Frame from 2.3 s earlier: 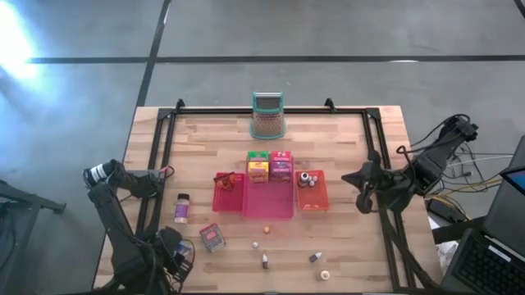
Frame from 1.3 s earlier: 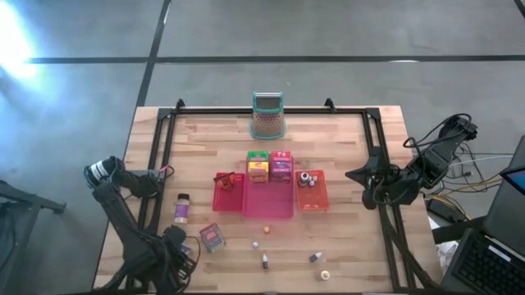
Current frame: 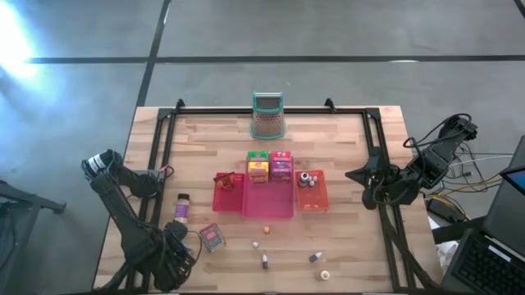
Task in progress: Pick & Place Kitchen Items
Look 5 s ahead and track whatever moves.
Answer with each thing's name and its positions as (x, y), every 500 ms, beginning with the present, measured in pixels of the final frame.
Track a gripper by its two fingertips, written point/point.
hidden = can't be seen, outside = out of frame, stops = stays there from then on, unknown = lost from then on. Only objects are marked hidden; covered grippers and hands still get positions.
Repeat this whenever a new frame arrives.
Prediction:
blue box: (180, 253) hidden hidden hidden hidden (218, 225) (246, 211) (276, 196) (277, 188) (272, 183) hidden
robot's left gripper: (166, 244)/(180, 256) (170, 250)/(183, 262) (169, 247)/(182, 257) (173, 251)/(181, 258) (175, 255)/(181, 262) (202, 231)/(206, 239) (257, 209)/(256, 219) (274, 190)/(273, 200) (272, 181)/(272, 191) (266, 175)/(266, 184) (265, 176)/(265, 184)

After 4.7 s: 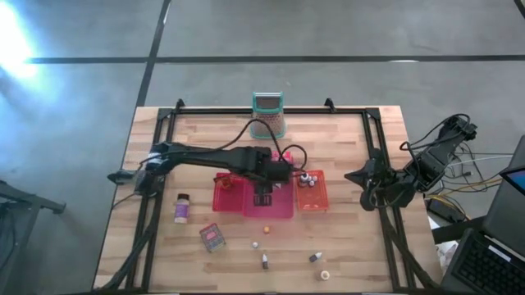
robot's left gripper: (267, 174)/(267, 183) (265, 177)/(265, 186) (265, 178)/(265, 186) (262, 174)/(262, 187) (265, 167)/(266, 180) (254, 149)/(259, 163) (238, 177)/(243, 191) (233, 179)/(237, 192) (232, 187)/(234, 193) (217, 200)/(218, 206) (197, 186)/(200, 192)
robot's right gripper: (345, 177)/(345, 177) (345, 177)/(345, 177) (345, 178)/(345, 178) (345, 178)/(345, 178) (345, 178)/(345, 178) (343, 177)/(343, 177) (329, 184)/(329, 184) (325, 176)/(325, 176) (321, 177)/(321, 177) (320, 179)/(320, 179) (317, 184)/(317, 184)

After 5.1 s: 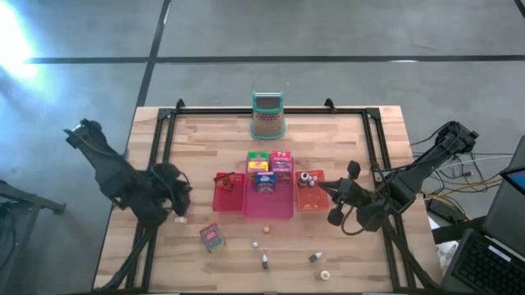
spice jar with purple label and black lid: (182, 208) hidden hidden hidden hidden (182, 208) (183, 207) (191, 202) (209, 198) (227, 204) (241, 209)
robot's left gripper: (189, 184)/(193, 188) (175, 197)/(180, 199) (168, 197)/(174, 200) (167, 197)/(181, 201) (172, 201)/(186, 205) (178, 207)/(191, 211) (183, 209)/(192, 213) (186, 207)/(194, 212) (219, 191)/(224, 201) (233, 199)/(233, 214) (247, 199)/(246, 213)
robot's right gripper: (317, 184)/(317, 184) (318, 185)/(318, 185) (318, 185)/(318, 185) (318, 185)/(318, 185) (318, 185)/(318, 185) (318, 185)/(318, 185) (318, 185)/(318, 185) (318, 187)/(318, 187) (313, 195)/(313, 195) (297, 214)/(297, 211) (270, 220)/(272, 206)

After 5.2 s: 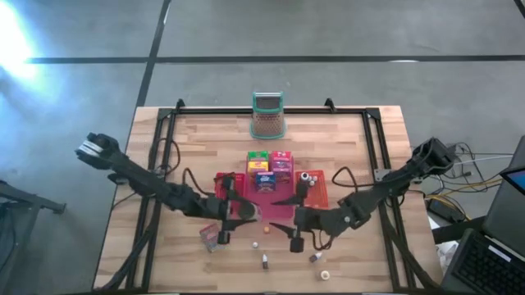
spice jar with purple label and black lid: (247, 211) (266, 214) (277, 216) (277, 215) (278, 216) (283, 225) stops
robot's left gripper: (258, 205)/(257, 219) (284, 210)/(284, 224) (287, 207)/(286, 222) (286, 207)/(285, 222) (272, 198)/(270, 221) (259, 197)/(257, 220) (266, 207)/(262, 229) (274, 204)/(270, 226) (281, 209)/(276, 230) (287, 211)/(281, 232) (287, 213)/(280, 233)
robot's right gripper: (268, 222)/(270, 205) (271, 225)/(273, 204) (270, 223)/(271, 208) (270, 223)/(271, 208) (274, 223)/(275, 208) (282, 235)/(281, 222) (284, 236)/(283, 222) (284, 236)/(284, 222) stops

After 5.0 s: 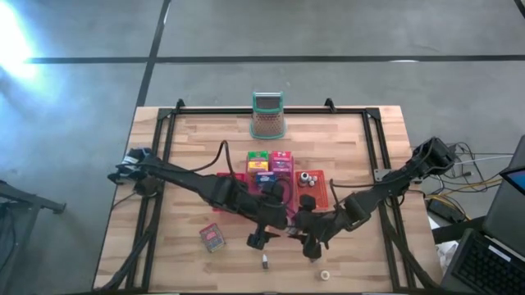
robot's left gripper: (287, 213)/(280, 233) (289, 213)/(281, 233) (289, 215)/(282, 231) (288, 217)/(282, 231) (280, 215)/(275, 229) (249, 207)/(247, 221) (234, 189)/(235, 203) (227, 186)/(229, 199) (228, 181)/(231, 193) (233, 183)/(236, 195) (233, 181)/(236, 193)

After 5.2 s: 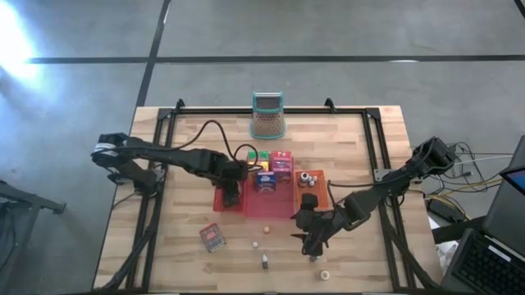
robot's left gripper: (233, 181)/(236, 192) (232, 181)/(235, 191) (233, 180)/(237, 193) (233, 173)/(237, 188) (231, 176)/(235, 192) (221, 197)/(225, 215) (209, 218)/(212, 237) (204, 223)/(208, 242) (204, 223)/(209, 241) (209, 218)/(214, 235) (223, 229)/(224, 247)

